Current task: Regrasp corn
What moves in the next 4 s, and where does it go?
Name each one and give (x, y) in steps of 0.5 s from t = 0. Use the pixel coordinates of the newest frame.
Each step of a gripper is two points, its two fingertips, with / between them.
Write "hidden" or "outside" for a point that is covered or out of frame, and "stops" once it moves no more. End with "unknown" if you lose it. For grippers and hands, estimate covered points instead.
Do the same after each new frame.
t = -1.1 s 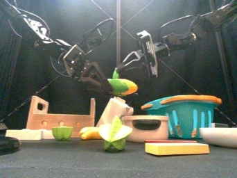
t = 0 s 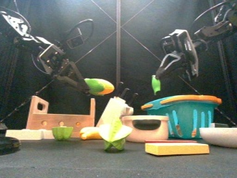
toy corn cob: (98, 87) (97, 88) (97, 88) (97, 88) (97, 88) (102, 73) (106, 60) (106, 58) (106, 58)
green corn husk leaf: (156, 84) (169, 79) (184, 100) hidden hidden hidden hidden hidden hidden
left gripper: (88, 91)/(87, 85) (87, 93)/(85, 87) (87, 93)/(85, 87) (87, 93)/(85, 87) (87, 93)/(85, 87) (93, 77)/(91, 77) (97, 65)/(94, 68) (97, 63)/(94, 66) (97, 62)/(94, 65)
right gripper: (156, 76)/(158, 78) (169, 72)/(171, 73) (185, 93)/(187, 94) (186, 94)/(190, 95) (187, 94)/(192, 95) (165, 63)/(167, 67) (146, 41)/(146, 48) (129, 39)/(130, 46) (120, 46)/(122, 52)

